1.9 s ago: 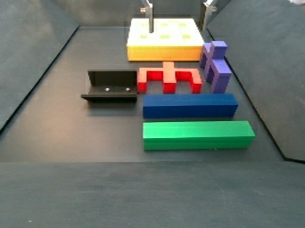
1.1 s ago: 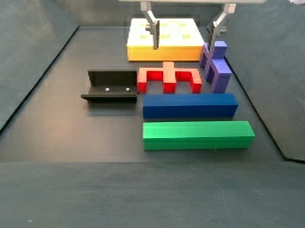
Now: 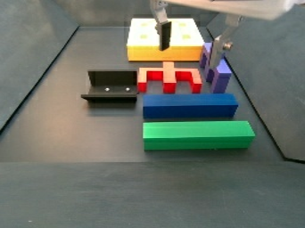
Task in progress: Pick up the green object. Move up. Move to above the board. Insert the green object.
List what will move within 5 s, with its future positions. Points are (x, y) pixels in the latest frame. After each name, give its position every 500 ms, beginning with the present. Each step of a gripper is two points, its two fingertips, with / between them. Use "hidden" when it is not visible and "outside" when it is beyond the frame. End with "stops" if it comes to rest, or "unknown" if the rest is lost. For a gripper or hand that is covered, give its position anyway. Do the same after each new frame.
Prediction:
green rectangular bar: (198, 135) (198, 135) (198, 135) (198, 135) (198, 135) (198, 135) (198, 135) (200, 135) (202, 132) (201, 128) (200, 124)
gripper: (164, 47)/(209, 63) (172, 58)/(211, 80) (179, 72)/(208, 99) (180, 84)/(201, 117) (181, 101)/(196, 133) (191, 113)/(202, 144) (192, 120)/(202, 151) (194, 127)/(199, 141) (200, 124)/(206, 138) (199, 123)/(204, 137) (195, 119)/(200, 133)

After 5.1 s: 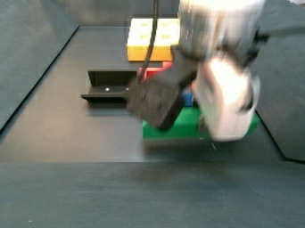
green rectangular bar: (200, 123) (221, 56) (246, 12) hidden hidden hidden hidden hidden hidden hidden (170, 4)
gripper: (196, 114)/(201, 128) (210, 66)/(217, 79) outside outside outside outside outside outside outside outside outside

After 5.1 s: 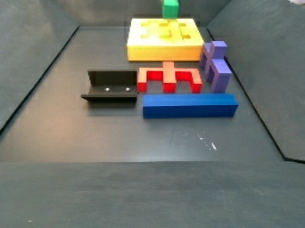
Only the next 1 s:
green rectangular bar: (170, 4) (176, 19) (179, 25)
gripper: outside (169, 17)/(181, 17) (172, 24)/(182, 24)

